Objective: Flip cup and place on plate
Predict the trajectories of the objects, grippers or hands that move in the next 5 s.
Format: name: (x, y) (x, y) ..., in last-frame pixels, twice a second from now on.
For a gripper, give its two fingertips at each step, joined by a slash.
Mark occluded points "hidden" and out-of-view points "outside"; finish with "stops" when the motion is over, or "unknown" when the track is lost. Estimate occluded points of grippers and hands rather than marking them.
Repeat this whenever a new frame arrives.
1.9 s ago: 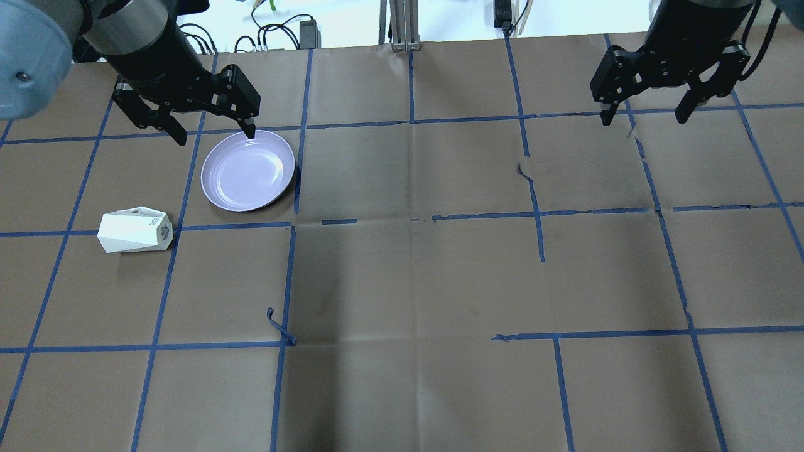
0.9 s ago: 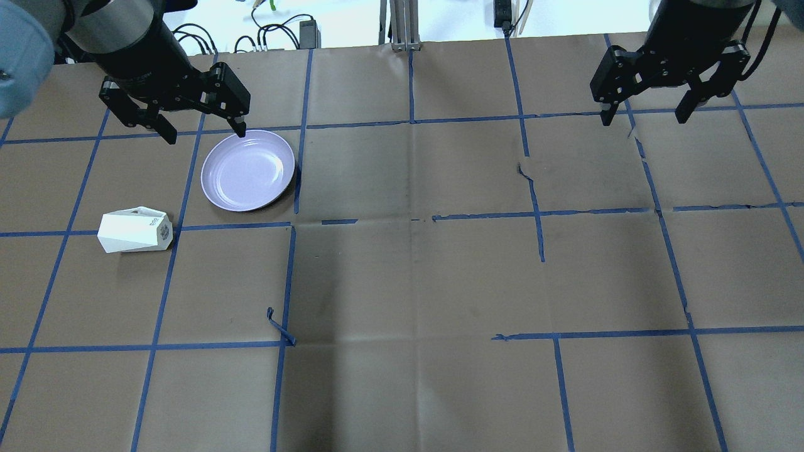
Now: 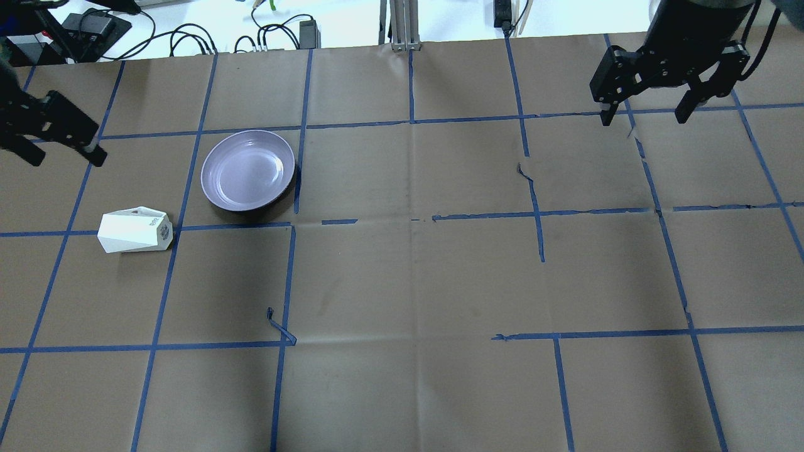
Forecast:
white faceted cup: (134, 231) (134, 231) (134, 231) (134, 231) (134, 231) (134, 231) (135, 231) (137, 229) (130, 207) (146, 183) (174, 168)
robot's left gripper: (49, 160)/(107, 160) outside/(4, 198) (6, 220)/(26, 217) (37, 219)/(48, 217) (39, 214)/(48, 212) (67, 217)/(73, 214) (108, 223)/(111, 218) (120, 220)/(122, 217) (109, 204)/(110, 203) (140, 167)/(141, 167) (183, 152)/(185, 152)

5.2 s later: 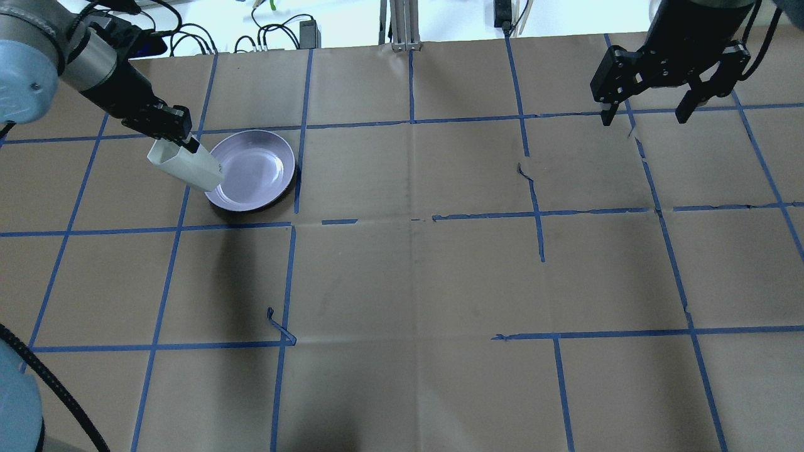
white faceted cup: (186, 164) (205, 157) (220, 158) (236, 164) (245, 169) stops
robot's left gripper: (198, 147)/(199, 147) (219, 143)/(221, 143) (234, 146)/(236, 147) (250, 153)/(252, 154) (248, 155)/(259, 158) (226, 139)/(264, 147) (199, 124)/(248, 129) (165, 123)/(225, 122) (155, 125)/(218, 124) (179, 140)/(242, 139) (178, 144)/(242, 143)

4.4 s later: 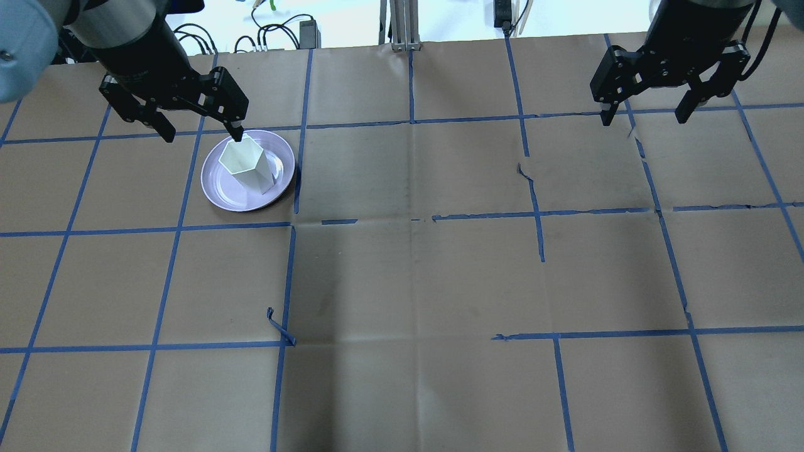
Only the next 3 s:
robot's left gripper: (174, 137)/(237, 136) (179, 143)/(243, 141) (180, 155)/(244, 154) stops

